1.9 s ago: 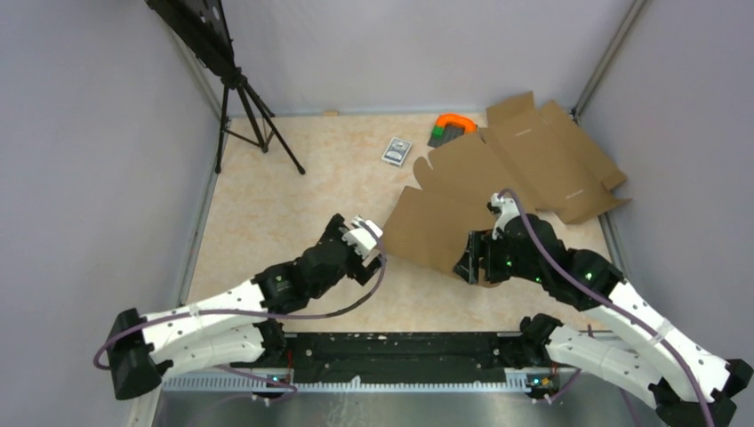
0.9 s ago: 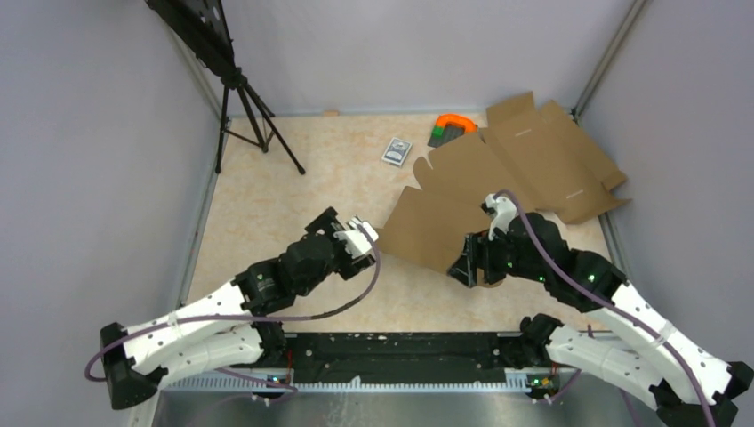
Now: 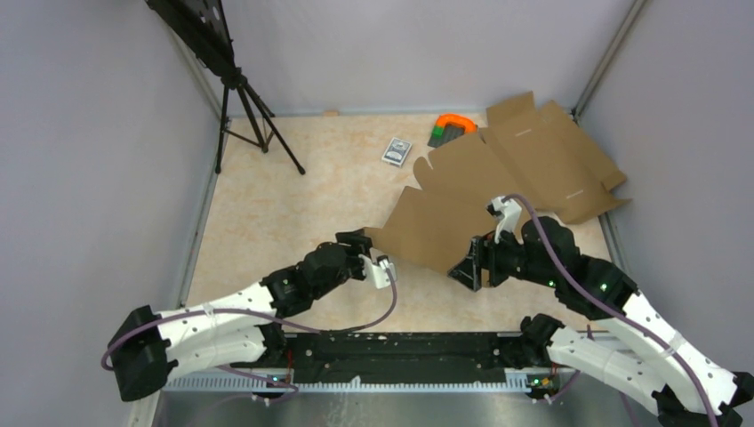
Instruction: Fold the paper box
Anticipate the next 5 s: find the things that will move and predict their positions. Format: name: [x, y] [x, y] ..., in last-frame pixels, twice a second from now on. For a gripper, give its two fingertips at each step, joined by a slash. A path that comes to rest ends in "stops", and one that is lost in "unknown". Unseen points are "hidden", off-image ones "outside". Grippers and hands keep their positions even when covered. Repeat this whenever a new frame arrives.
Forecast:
robot's left gripper: [364, 231]/[368, 251] [371, 239]/[373, 245] [367, 237]/[368, 243] [370, 242]/[370, 242] [380, 234]/[380, 234] [375, 224]/[375, 224] [370, 219]/[370, 219] [372, 220]/[372, 220] [377, 224]/[377, 224] [375, 237]/[375, 237] [375, 241]/[375, 241]
robot's right gripper: [449, 271]/[468, 260] [449, 271]/[467, 260] [449, 271]/[468, 261] [452, 274]/[472, 264] [478, 262]/[503, 257] [477, 271]/[497, 264] [467, 279]/[486, 268] [472, 273]/[475, 272] [471, 278]/[473, 277] [467, 285]/[469, 285] [466, 286]/[468, 286]

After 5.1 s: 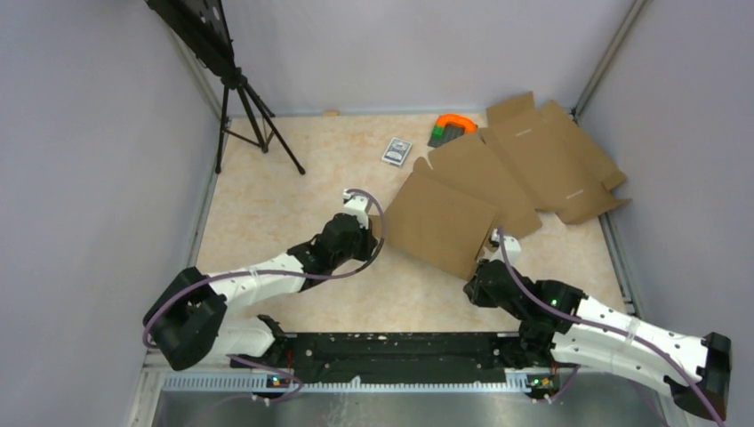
brown cardboard box: [439, 226] [439, 226] [436, 225] [436, 225] [437, 229] [437, 229] [435, 229] [410, 237] [411, 232] [414, 226] [406, 225]
robot's left gripper: [377, 241]/[377, 241] [374, 243]/[374, 243] [351, 211]/[377, 215] [373, 208]/[392, 212] [382, 214]/[398, 218] [383, 216]/[399, 219] [381, 213]/[393, 215] [364, 198]/[379, 200] [374, 183]/[387, 183] [385, 175]/[397, 175] [386, 170]/[397, 169]
robot's right gripper: [466, 287]/[468, 287] [463, 289]/[468, 289] [454, 258]/[485, 266] [476, 250]/[501, 262] [470, 262]/[488, 271] [461, 259]/[485, 271] [448, 263]/[465, 272] [438, 257]/[445, 273] [433, 243]/[436, 269] [436, 240]/[437, 268] [419, 239]/[423, 267]

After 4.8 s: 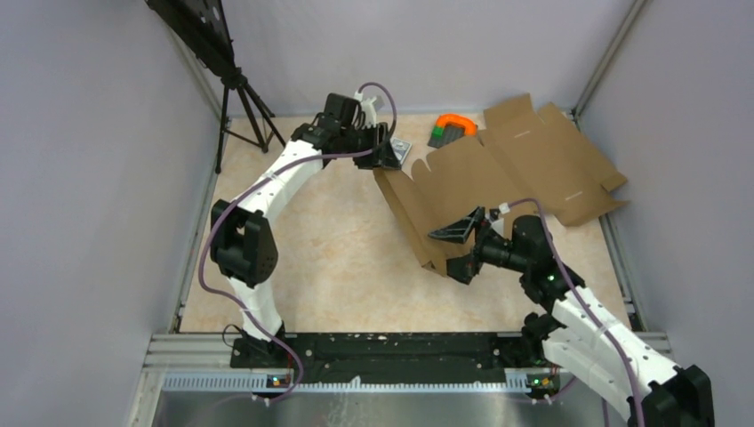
brown cardboard box: [416, 222] [386, 232] [373, 235] [376, 234] [384, 230] [392, 228] [396, 229] stops
robot's left gripper: [390, 168]/[401, 167] [372, 169]/[383, 171] [354, 168]/[367, 171] [363, 180]/[382, 183] [360, 177]/[386, 181] [363, 173]/[383, 177] [370, 177]/[387, 179] stops
robot's right gripper: [430, 233]/[433, 261] [381, 258]/[386, 286] [371, 250]/[369, 281] [399, 238]/[391, 271] [409, 234]/[411, 263] [401, 241]/[421, 259] [413, 248]/[436, 260] [430, 262]/[458, 267] [431, 234]/[461, 219] [387, 231]/[417, 210] [388, 242]/[417, 218]

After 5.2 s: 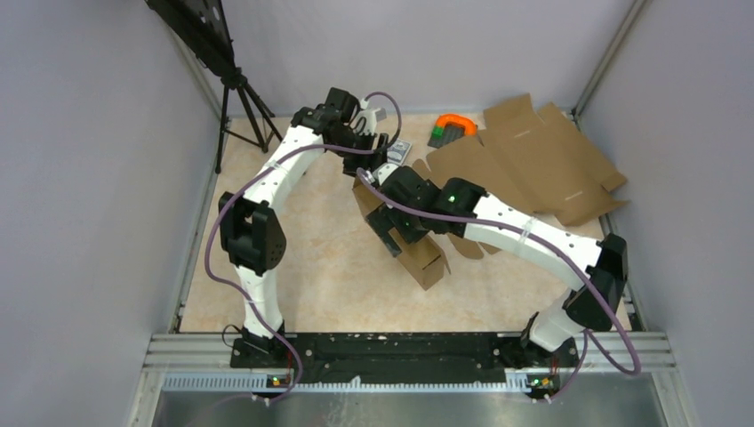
brown cardboard box: [398, 231] [401, 232] [412, 244] [419, 257] [417, 258] [417, 258] [414, 255] [411, 255] [411, 259] stops
robot's left gripper: [372, 181]/[390, 182] [367, 176]/[388, 177] [332, 173]/[355, 175] [348, 199]/[363, 207] [358, 199]/[373, 206] [367, 218]/[370, 219] [370, 209]/[370, 209] [368, 215]/[368, 215] [363, 220]/[363, 220] stops
robot's right gripper: [390, 245]/[419, 220] [399, 250]/[421, 230] [416, 258]/[435, 240] [427, 273]/[442, 254] [426, 274]/[440, 255] [426, 274]/[440, 255] [427, 273]/[441, 255] [422, 273]/[436, 254] stops

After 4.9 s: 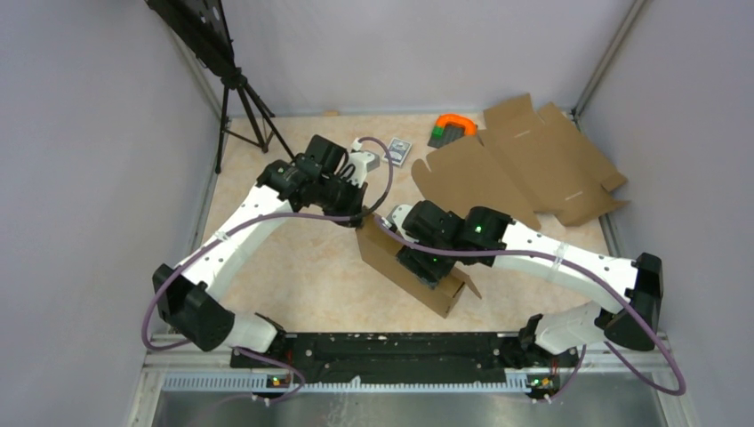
robot's left gripper: [361, 225]/[361, 225] [357, 223]/[357, 223] [359, 225]/[359, 225] [358, 225]/[358, 225] [357, 225]/[357, 225] [357, 227]/[357, 227] [356, 228]/[357, 229] [350, 216]/[357, 220] [357, 217]/[357, 217] [357, 218]/[357, 218] [356, 224]/[356, 224]

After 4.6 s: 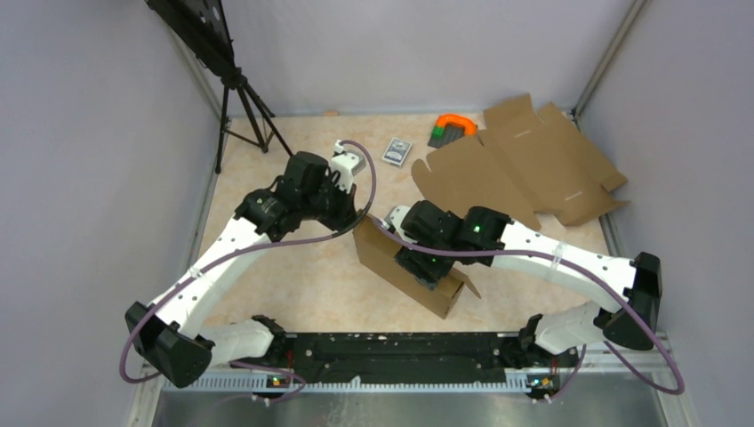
brown cardboard box: [411, 263] [411, 263] [411, 263] [411, 263] [411, 263] [411, 263] [410, 263] [408, 264] [410, 266] [427, 270] [436, 271]
robot's left gripper: [357, 219]/[357, 219] [356, 224]/[356, 224] [352, 220]/[359, 224] [358, 215]/[361, 217] [360, 217]/[360, 217] [358, 218]/[358, 218] [358, 219]/[358, 219] [359, 219]/[359, 219] [343, 221]/[361, 228] [330, 230]/[349, 238] [340, 238]/[357, 245]
robot's right gripper: [422, 280]/[434, 260] [422, 280]/[434, 260] [421, 280]/[434, 260] [422, 280]/[434, 260] [421, 280]/[434, 260] [421, 280]/[434, 260] [417, 287]/[437, 256] [395, 270]/[416, 241] [392, 263]/[404, 243] [417, 271]/[427, 250] [419, 277]/[432, 245]

